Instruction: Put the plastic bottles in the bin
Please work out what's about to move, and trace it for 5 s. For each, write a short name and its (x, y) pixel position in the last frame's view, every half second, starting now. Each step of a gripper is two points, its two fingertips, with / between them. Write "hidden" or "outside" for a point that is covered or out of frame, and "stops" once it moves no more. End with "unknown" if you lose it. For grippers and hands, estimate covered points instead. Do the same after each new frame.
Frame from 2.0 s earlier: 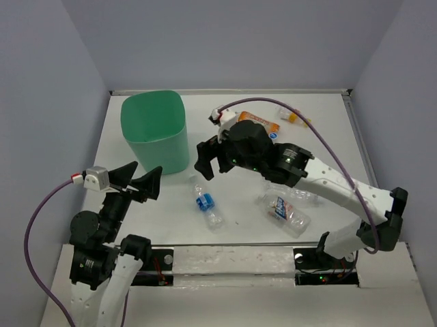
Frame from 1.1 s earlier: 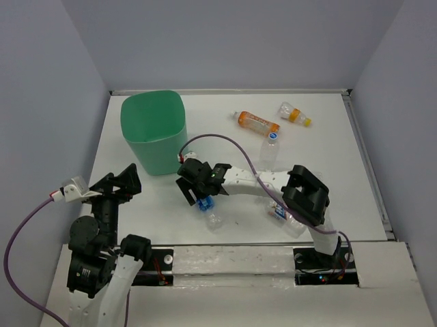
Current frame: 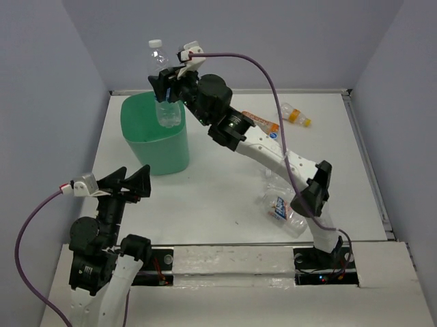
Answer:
clear bottle with blue label: (163, 86) (154, 110) (166, 125) (167, 127) (167, 127) (167, 127) (167, 127) (167, 127) (167, 127) (171, 126) (171, 126)
clear bottle with blue cap: (269, 151) (269, 151) (269, 151) (269, 151) (269, 151) hidden (149, 63) (136, 92) (143, 107) hidden hidden
orange-labelled bottle with white cap: (257, 123) (257, 123) (257, 123) (257, 123) (257, 123) (257, 123) (257, 123) (256, 125) (256, 125) (255, 125) (252, 104)
robot's left gripper: (125, 166)/(147, 164) (134, 164)/(156, 166) (176, 147)/(194, 151) (245, 140)/(267, 147) (263, 138)/(284, 146) (261, 130)/(274, 136) (127, 50)/(147, 45) (122, 79)/(137, 73) (127, 96)/(143, 89) (126, 102)/(150, 93) (126, 124)/(150, 120)
robot's right gripper: (147, 77)/(165, 69) (137, 98)/(159, 85) (237, 83)/(263, 76) (290, 134)/(313, 136) (302, 136)/(325, 139) (294, 137)/(316, 139) (261, 122)/(284, 115) (244, 126)/(261, 115) (245, 126)/(260, 113) (243, 128)/(254, 119) (239, 104)/(250, 97)

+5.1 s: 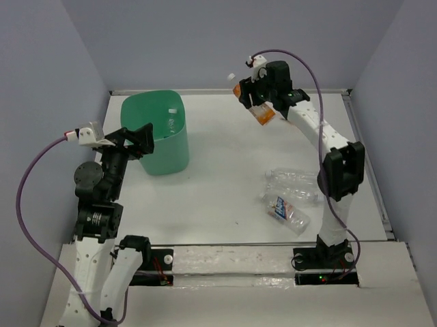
orange-labelled bottle with white cap: (251, 101) (194, 88) (147, 104) (149, 116) (154, 127) stops
small bottle with yellow cap: (294, 115) hidden (294, 115) (294, 115) (293, 115) (292, 116) (291, 112) (291, 110) (200, 79) (148, 107) (142, 136)
robot's left gripper: (128, 127)/(151, 123) (135, 139)/(159, 141) (128, 143)/(151, 143) (127, 143)/(151, 143) (130, 142)/(153, 142) (138, 140)/(161, 139) (137, 138)/(161, 136) (136, 139)/(159, 137) (130, 144)/(152, 143) (135, 163)/(153, 163) (170, 166)/(185, 168)
robot's right gripper: (238, 100)/(250, 93) (175, 77)/(184, 65) (134, 103)/(144, 94) (151, 101)/(164, 89) (266, 89)/(282, 85) (282, 111)/(299, 100) (279, 113)/(295, 105) (279, 110)/(290, 107) (173, 72)/(184, 58) (137, 113)/(149, 104) (145, 101)/(162, 88)

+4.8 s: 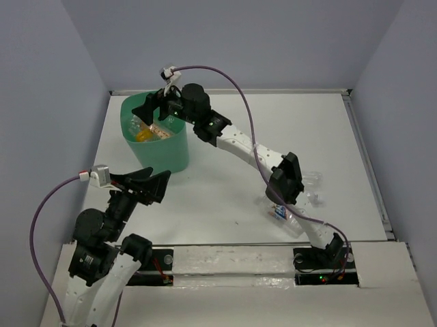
small bottle with yellow cap: (141, 131) (143, 140) (143, 143) (143, 143) (143, 143) (143, 143) (143, 143) (143, 143) hidden hidden hidden
wide bottle with blue, white and orange label: (285, 213) (285, 213) (285, 213) (286, 213) (287, 212) (282, 209) (276, 200) (241, 164) (179, 116) (140, 108) hidden
robot's left gripper: (152, 167)/(169, 169) (197, 182)/(212, 180) (247, 201)/(265, 202) (256, 193)/(269, 193) (260, 195)/(267, 195) (259, 197)/(262, 197) (249, 188)/(253, 188) (211, 160)/(215, 160) (145, 116)/(151, 114) (98, 113)/(105, 110) (113, 114)/(126, 111)
robot's right gripper: (132, 110)/(148, 97) (224, 102)/(244, 96) (265, 140)/(286, 138) (262, 153)/(281, 150) (261, 154)/(280, 150) (261, 157)/(280, 153) (263, 158)/(281, 154) (282, 138)/(302, 134) (278, 143)/(298, 140) (269, 154)/(287, 148) (266, 161)/(286, 157)

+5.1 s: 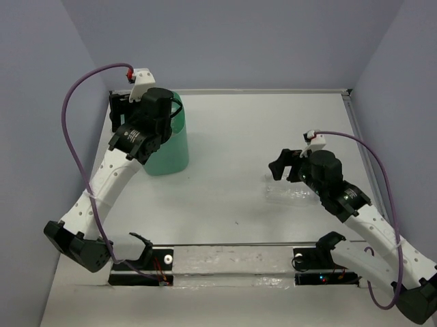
clear unlabelled bottle: (293, 179) (293, 179) (293, 179) (293, 179) (290, 178) (287, 197) (287, 197) (298, 178) (300, 171) (307, 167) (305, 173)
clear unlabelled bottle: (292, 195) (292, 195) (292, 195) (292, 195) (289, 201) (267, 230) (262, 237) hidden (273, 208) (262, 206) (257, 214)
robot's left gripper: (110, 115)/(135, 111) (111, 105)/(143, 96) (117, 120)/(147, 113) (154, 132)/(179, 135) (182, 149)/(202, 157) (184, 150)/(204, 157) (169, 159)/(192, 162) (157, 150)/(181, 151) (165, 146)/(189, 148) (206, 168)/(225, 176) (228, 206)/(246, 214)
robot's right gripper: (270, 163)/(291, 162) (284, 173)/(306, 176) (290, 167)/(311, 177) (287, 161)/(307, 174) (284, 157)/(301, 171) (281, 154)/(301, 161) (230, 239)/(247, 224) (242, 239)/(260, 225) (270, 185)/(295, 185) (296, 149)/(319, 149) (284, 162)/(304, 160)

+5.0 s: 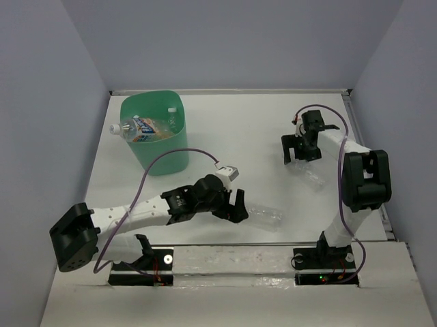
clear unlabelled bottle: (305, 173) (291, 174) (285, 181) (275, 193) (256, 155) (197, 81) (163, 87) (154, 117) stops
clear unlabelled bottle: (257, 215) (263, 221) (257, 223) (247, 220) (219, 198) (139, 151) (118, 143) (124, 132) (135, 96) (162, 101) (168, 107)
robot's left gripper: (230, 207)/(248, 215) (236, 218)/(255, 225) (238, 211)/(258, 217) (241, 211)/(258, 216) (235, 187)/(251, 191) (131, 143)/(147, 138) (106, 138)/(125, 130) (110, 126)/(133, 117) (120, 93)/(141, 86) (150, 97)/(169, 92) (147, 102)/(171, 94)
robot's right gripper: (285, 163)/(305, 161) (281, 172)/(297, 171) (274, 178)/(289, 178) (265, 193)/(278, 193) (264, 154)/(277, 153) (187, 77)/(202, 69) (151, 87)/(165, 78) (149, 100)/(165, 85) (198, 114)/(214, 104) (220, 142)/(235, 134) (223, 141)/(237, 133)

